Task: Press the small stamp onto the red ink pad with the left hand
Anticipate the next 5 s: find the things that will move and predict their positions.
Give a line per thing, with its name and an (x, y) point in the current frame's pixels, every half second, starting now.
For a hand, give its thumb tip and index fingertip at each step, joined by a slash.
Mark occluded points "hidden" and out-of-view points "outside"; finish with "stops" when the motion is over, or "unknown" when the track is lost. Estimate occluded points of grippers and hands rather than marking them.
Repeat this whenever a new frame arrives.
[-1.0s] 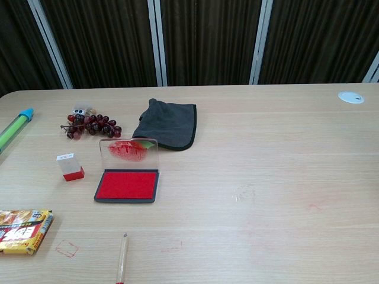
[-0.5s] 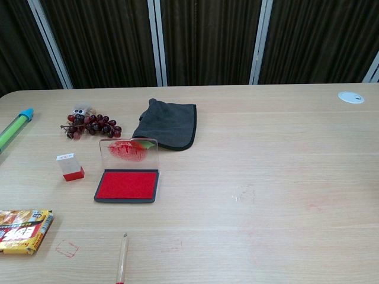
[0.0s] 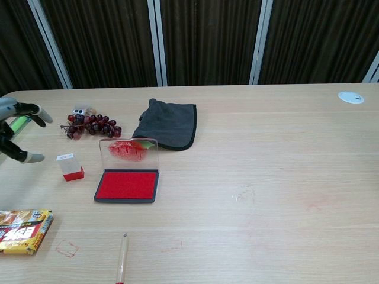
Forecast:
small translucent stamp with red base: (70, 167) (70, 167) (70, 167) (70, 167) (70, 165) (81, 146) (109, 159) (114, 169) (121, 176) (124, 179) (114, 151)
left robot hand: (44, 157)/(52, 121) (59, 163)/(57, 146) (67, 164)/(65, 150) (73, 165)/(69, 154) (75, 161)/(70, 152) (83, 141)/(80, 131) (110, 154)/(110, 144) (116, 164)/(117, 154) (123, 172)/(124, 162) (127, 177)/(128, 166) (116, 149)/(117, 137)

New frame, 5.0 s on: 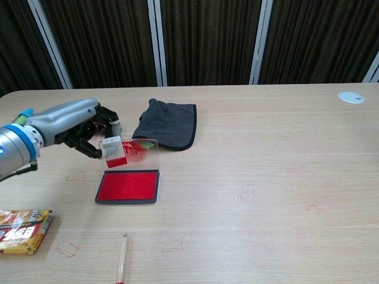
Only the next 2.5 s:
small translucent stamp with red base: (114, 151) (69, 153) (66, 169) (71, 178) stops
left robot hand: (116, 149)/(117, 137) (70, 148)/(71, 138) (68, 165)/(68, 155) (71, 176)/(74, 158) (65, 177)/(75, 148) outside

